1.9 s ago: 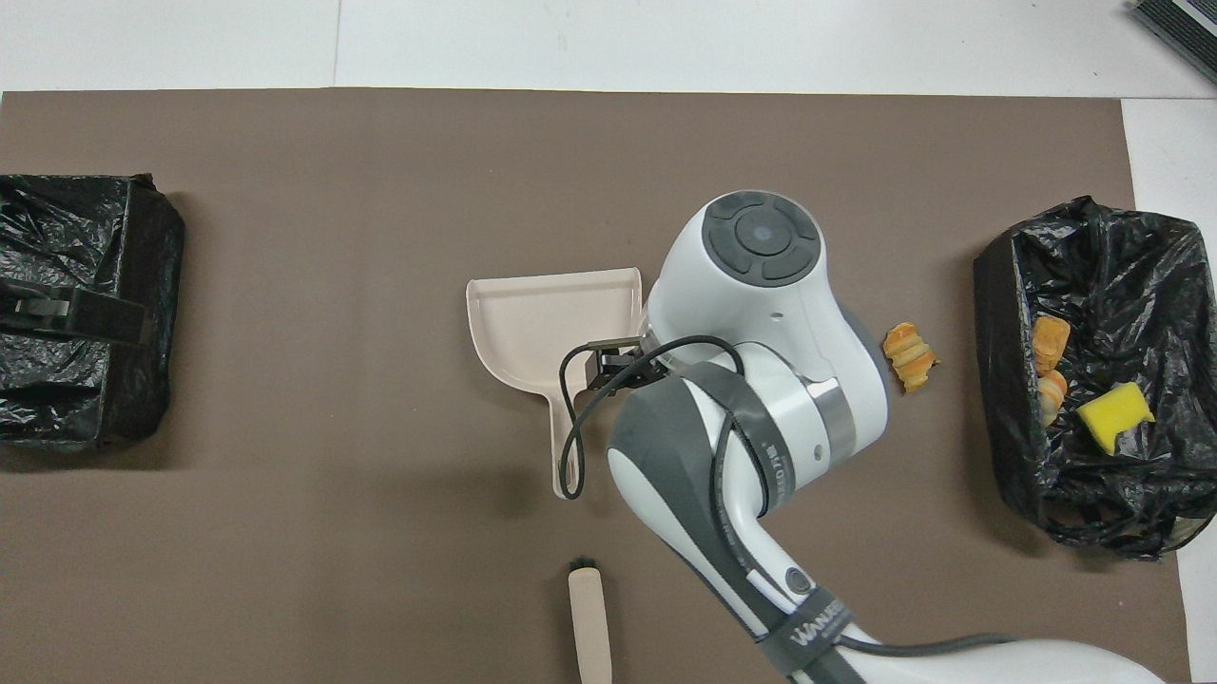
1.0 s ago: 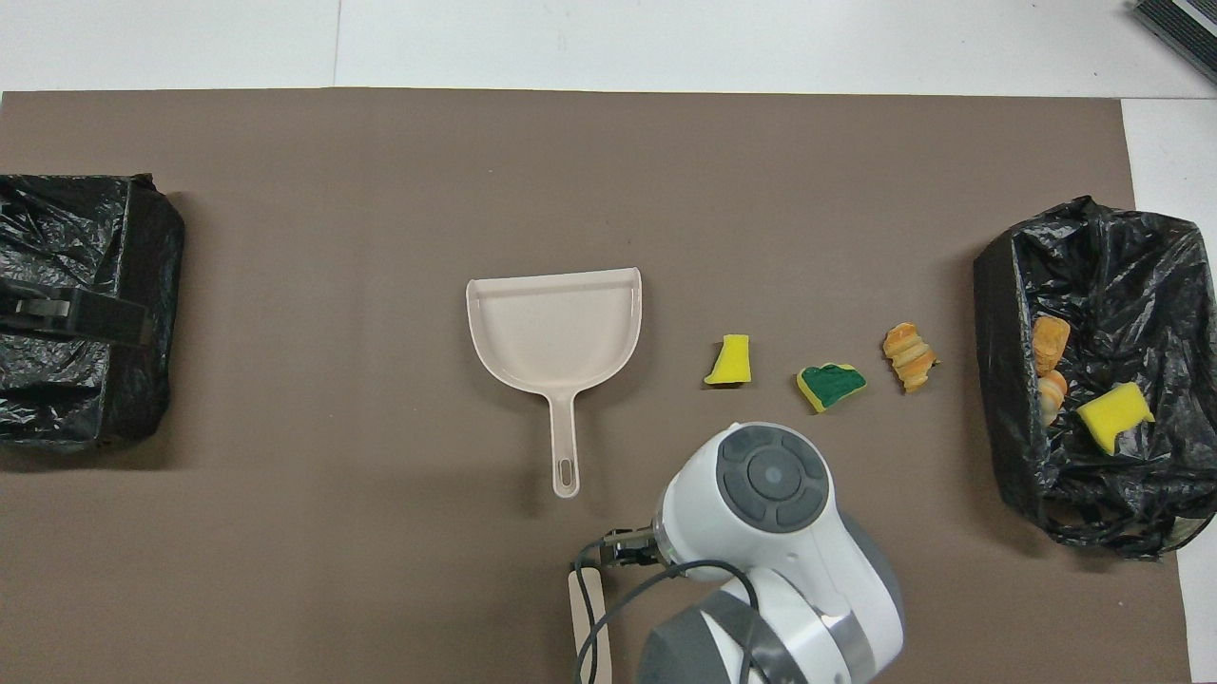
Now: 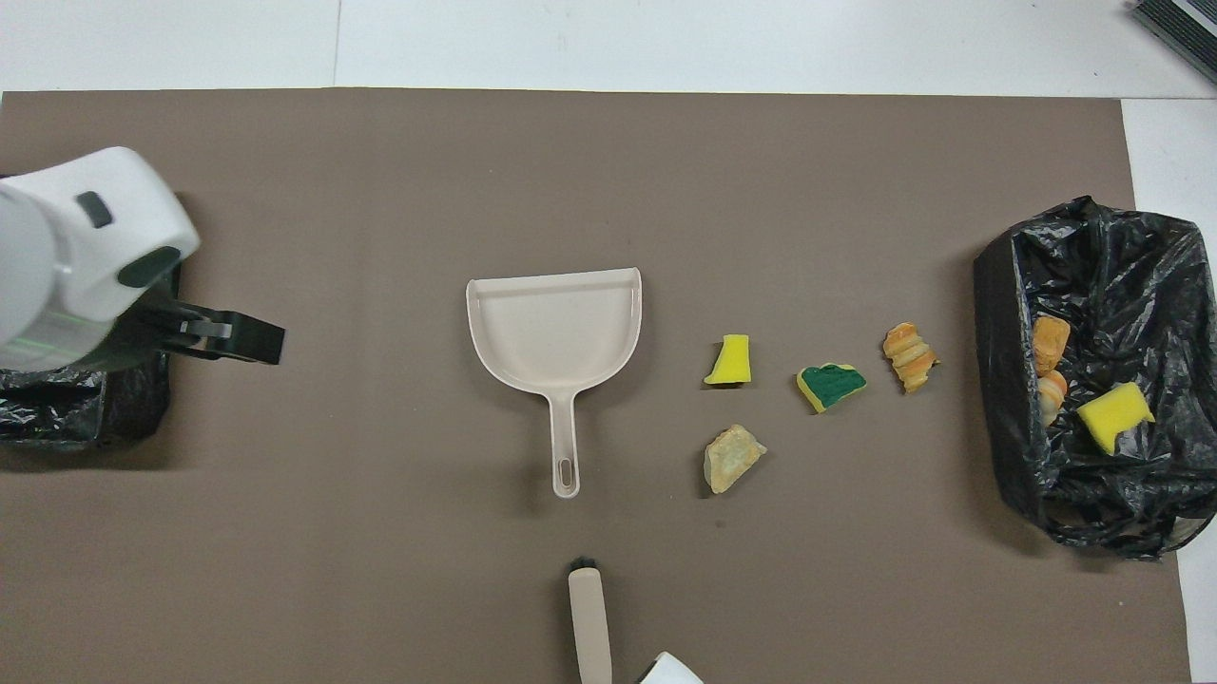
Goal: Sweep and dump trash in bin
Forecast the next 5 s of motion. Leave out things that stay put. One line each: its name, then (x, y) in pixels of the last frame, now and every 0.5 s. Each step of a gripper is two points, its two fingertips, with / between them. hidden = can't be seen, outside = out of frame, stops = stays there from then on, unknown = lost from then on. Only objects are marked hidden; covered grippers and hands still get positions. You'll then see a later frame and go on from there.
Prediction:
beige dustpan: (555, 353) (555, 353) (555, 353) (555, 353) (554, 359) (549, 369) (548, 369) (550, 364) (545, 401) (561, 425) (569, 437)
beige hand brush: (593, 655) (593, 655) (637, 628) (669, 604) (799, 516) (914, 419) (944, 397) (904, 411) (838, 435) (759, 465) (688, 493)
yellow sponge piece: (730, 361) (730, 361) (730, 361) (730, 361) (730, 361) (730, 361) (730, 361) (729, 361) (721, 359) (685, 356) (664, 357)
green and yellow sponge piece: (829, 386) (829, 386) (829, 386) (829, 386) (829, 386) (829, 386) (829, 386) (822, 386) (764, 393) (685, 426) (602, 446)
small striped croissant: (911, 355) (911, 355) (911, 355) (911, 355) (911, 355) (910, 355) (905, 356) (872, 363) (802, 383) (723, 413) (643, 445)
pale bread wedge: (732, 458) (732, 458) (732, 458) (732, 458) (732, 458) (732, 458) (732, 458) (732, 458) (729, 459) (699, 475) (659, 500)
robot's left gripper: (397, 354)/(302, 345) (561, 403)/(483, 408) (590, 417)/(520, 425) (566, 421)/(542, 424) (552, 431)/(528, 429) (549, 449)/(501, 444) (532, 449)/(509, 443) (484, 442)/(464, 426) (458, 480)/(448, 457) (471, 470)/(467, 446) (477, 465)/(473, 441)
robot's right gripper: outside outside outside (736, 636)/(714, 634) (871, 518)/(848, 518) (978, 440)/(955, 443) (973, 438)/(951, 441) (896, 460)/(875, 462) (824, 488)/(804, 488) (772, 513)/(752, 513) (690, 546)/(671, 550)

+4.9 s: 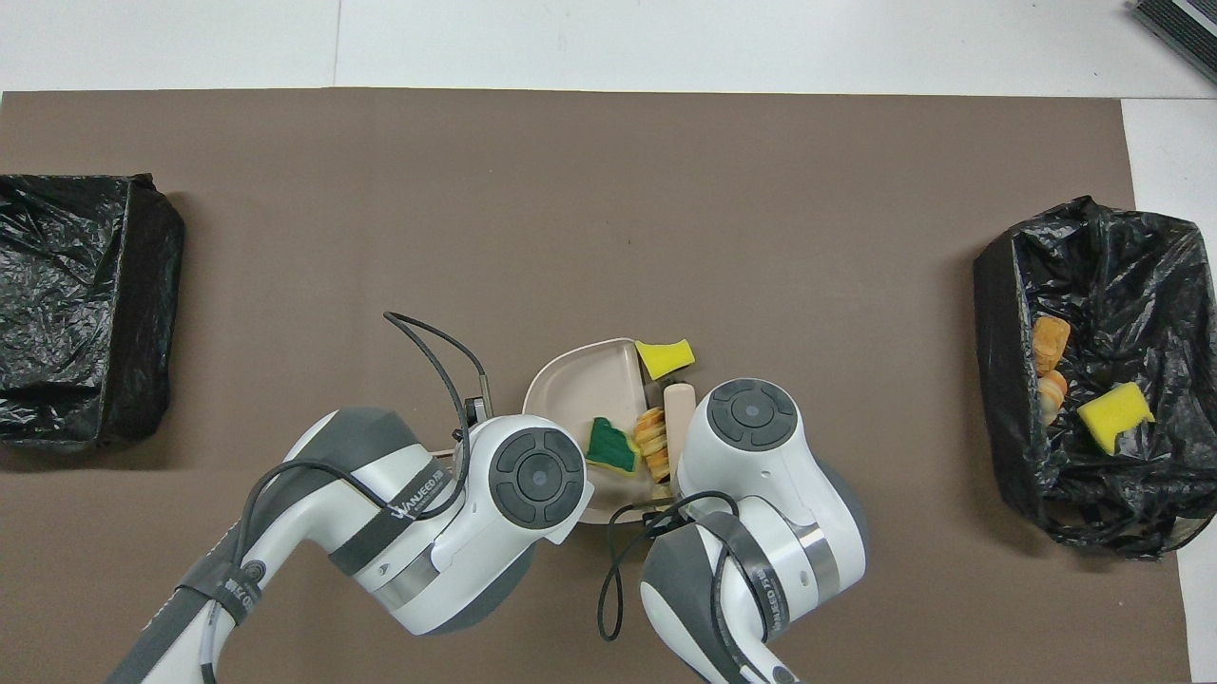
beige hand brush: (692, 494) (670, 490) (766, 461) (738, 505) (706, 547) (715, 498) (734, 438) (719, 412) (692, 437) (738, 437) (815, 417)
yellow sponge piece: (664, 357) (664, 357) (664, 357) (664, 357) (664, 357) (664, 357) (664, 357) (635, 363) (592, 377) (589, 392) (582, 394)
green and yellow sponge piece: (610, 447) (568, 445) (567, 445) (566, 445) (564, 444) (556, 432) (549, 426) (546, 426) hidden hidden hidden
small striped croissant: (652, 443) (608, 456) (607, 456) (607, 456) (606, 455) (597, 430) (589, 416) (584, 420) (581, 431) (580, 444) (572, 445)
pale bread wedge: (662, 502) (647, 494) (679, 474) (666, 476) (650, 478) (637, 464) (627, 456) (621, 458) (618, 465) (620, 476) (613, 478)
robot's left gripper: (477, 465)/(473, 441) (476, 464)/(473, 441) (476, 464)/(472, 440) (476, 464)/(472, 440) (476, 465)/(472, 441) (470, 462)/(466, 438) (467, 462)/(463, 438) (458, 470)/(454, 447) stops
robot's right gripper: (700, 543)/(681, 545) (697, 537)/(679, 544) (793, 508)/(773, 512) (795, 538)/(775, 540) (711, 606)/(691, 607) (711, 564)/(691, 568) (777, 474)/(756, 479) (759, 443)/(741, 450) (694, 488)/(680, 500) (755, 484)/(742, 496) (855, 455)/(840, 465)

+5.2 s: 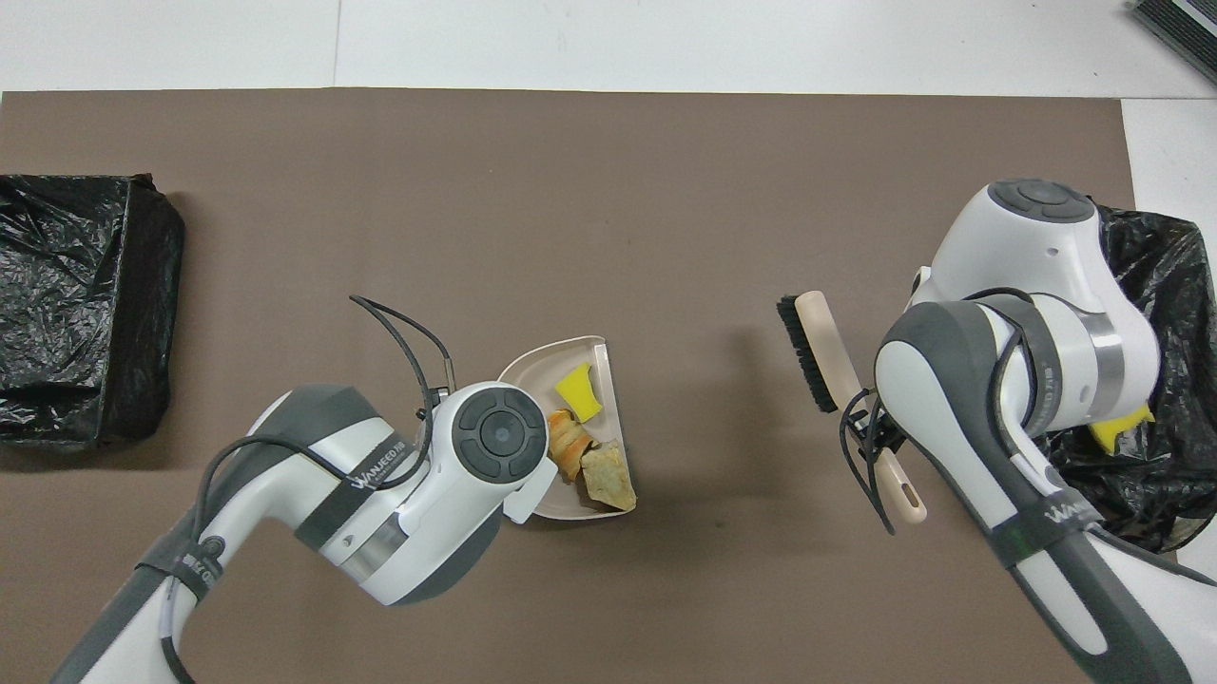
beige dustpan: (544, 433) (429, 379) (261, 311) (92, 267) (10, 259) (4, 256) hidden (9, 295) (164, 282) (367, 281) (514, 306)
beige hand brush: (850, 405) (822, 429) (715, 505) (624, 575) (597, 594) stops
yellow sponge piece: (578, 391) (485, 338) (313, 264) (148, 223) (27, 233) (13, 258) (38, 261) (55, 264) hidden hidden (55, 264)
green and yellow sponge piece: hidden (415, 395) (250, 337) (80, 294) (0, 296) hidden hidden hidden hidden hidden (17, 321)
small striped croissant: (567, 443) (466, 391) (301, 323) (135, 282) (25, 274) hidden hidden (53, 327) (53, 327) hidden (53, 327)
pale bread wedge: (608, 477) (505, 432) (348, 361) (181, 324) (70, 337) (69, 359) (78, 358) (84, 357) (84, 357) hidden (84, 357)
robot's left gripper: (440, 460)/(436, 436) (312, 396)/(311, 370) (125, 353)/(118, 325) outside outside outside outside outside (2, 321)/outside (282, 372)/(259, 354) (472, 397)/(447, 390)
robot's right gripper: (883, 448)/(866, 456) (846, 476)/(825, 481) (734, 559)/(712, 563) (639, 642)/(617, 645) (612, 648)/(591, 650) (620, 646)/(573, 651) (678, 540)/(601, 546) (830, 421)/(751, 423) (974, 359)/(894, 353) (1099, 331)/(1010, 314) (1163, 337)/(1067, 316)

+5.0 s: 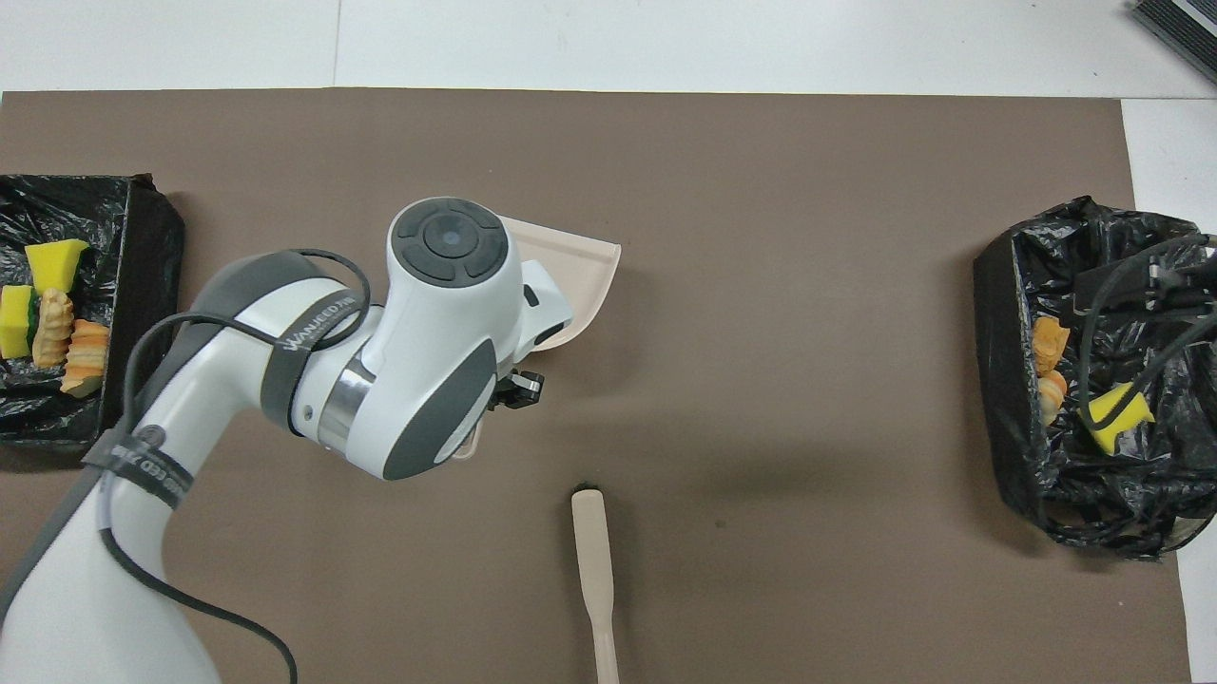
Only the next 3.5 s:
beige dustpan: (527, 308) (581, 289) (605, 302) stops
robot's left gripper: (485, 398)/(460, 391) (570, 386)/(546, 381) (597, 384)/(562, 376) (548, 392)/(468, 380) (351, 363)/(262, 362) (272, 361)/(187, 355) (148, 327)/(48, 315) (73, 319)/outside
robot's right gripper: (1163, 337)/(1067, 316) (1180, 290)/(1076, 279) (1137, 285)/(1035, 287) stops

